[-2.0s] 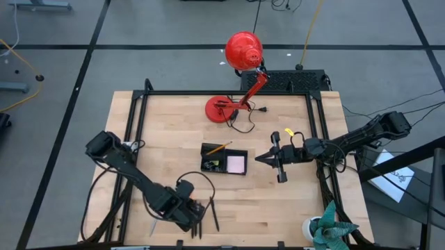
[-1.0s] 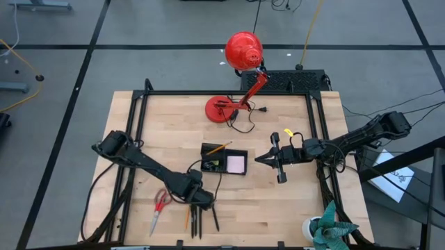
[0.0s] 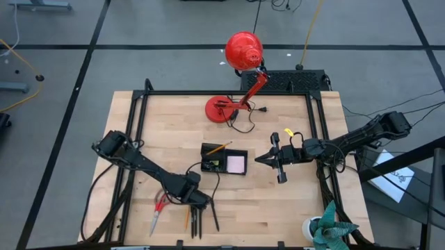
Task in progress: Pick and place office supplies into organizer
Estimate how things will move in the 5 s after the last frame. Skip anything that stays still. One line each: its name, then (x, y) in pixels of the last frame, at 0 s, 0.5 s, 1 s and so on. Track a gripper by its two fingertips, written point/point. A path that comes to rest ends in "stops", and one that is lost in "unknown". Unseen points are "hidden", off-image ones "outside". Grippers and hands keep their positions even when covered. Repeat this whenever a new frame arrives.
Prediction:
orange pencil: (188, 216) (184, 214) (181, 212) (187, 208) hidden hidden (219, 147) stops
robot's left gripper: (187, 193)/(195, 197) (187, 193)/(192, 196) (190, 192)/(191, 193) (198, 190)/(199, 191) (217, 182)/(218, 184) (229, 153)/(230, 154) (227, 147)/(227, 149) (220, 136)/(220, 137) (224, 140)/(224, 142) (225, 144)/(226, 145) (226, 144)/(226, 145)

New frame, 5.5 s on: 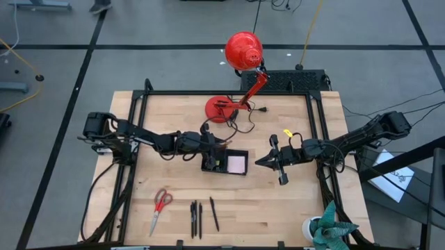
red-handled scissors: (159, 209) (159, 209) (159, 209) (159, 209) (159, 209) (159, 209) (159, 209) (159, 209) (159, 209) (163, 208) (170, 208)
robot's left gripper: (226, 141)/(227, 146) (218, 141)/(219, 151) (190, 184)/(190, 189) (178, 196)/(178, 197) (182, 195)/(182, 196) (191, 209)/(191, 210) (169, 198)/(169, 199) (169, 192)/(170, 199) stops

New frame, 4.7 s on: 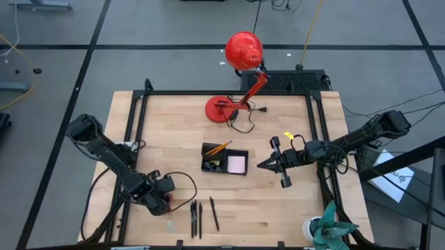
red-handled scissors: (166, 208) (172, 208) (180, 207) (189, 185) (198, 153) hidden hidden hidden (220, 146) stops
robot's left gripper: (168, 192)/(170, 199) (171, 195)/(171, 196) (177, 192)/(177, 192) (187, 168)/(187, 168) (196, 129)/(196, 129) (214, 116)/(214, 117) (218, 118)/(218, 118) (223, 133)/(223, 133) (225, 136)/(225, 136) (224, 133)/(224, 133) (211, 133)/(211, 134)

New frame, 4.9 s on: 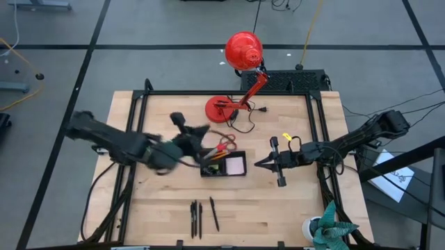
robot's left gripper: (210, 123)/(210, 124) (213, 153)/(213, 153) (195, 150)/(195, 151) (191, 153)/(191, 153) stops
robot's right gripper: (254, 164)/(254, 164) (253, 160)/(253, 160) (251, 154)/(251, 153) (238, 142)/(241, 133) (233, 136)/(237, 130) (228, 137)/(230, 132) (227, 137)/(227, 136) (231, 138)/(231, 137) (224, 140)/(224, 139) (220, 143)/(221, 136) (225, 157)/(225, 150)

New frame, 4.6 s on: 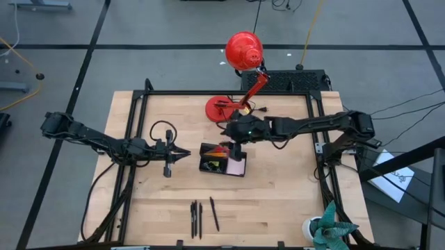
robot's left gripper: (191, 152)/(190, 154) (191, 154)/(191, 156) (191, 152)/(191, 153) (191, 151)/(191, 153) (191, 153)/(191, 154) (190, 154)/(190, 156) (190, 168)/(190, 170) (194, 191)/(195, 193) (199, 223)/(200, 224) (196, 218)/(197, 219) (195, 210)/(197, 210)
robot's right gripper: (220, 143)/(221, 134) (228, 165)/(228, 162) (237, 184)/(237, 184) (235, 183)/(235, 183) (233, 174)/(233, 174) (230, 192)/(229, 190) (231, 179)/(231, 177) (243, 157)/(243, 157) (249, 149)/(249, 149) (252, 146)/(252, 146) (253, 146)/(253, 146)

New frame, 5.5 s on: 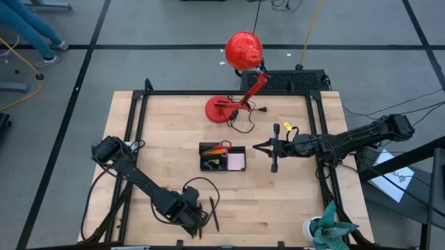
black pen: (192, 220) (192, 220) (192, 220) (190, 220) (184, 218) hidden hidden hidden hidden (215, 145) (213, 147)
robot's left gripper: (192, 209)/(197, 212) (186, 210)/(194, 213) (187, 208)/(195, 212) (182, 208)/(188, 214) (185, 210)/(187, 211) (200, 195)/(202, 196) (207, 160)/(208, 161) (226, 153)/(226, 154) (235, 146)/(235, 147) (222, 144)/(222, 145) (219, 147)/(219, 149)

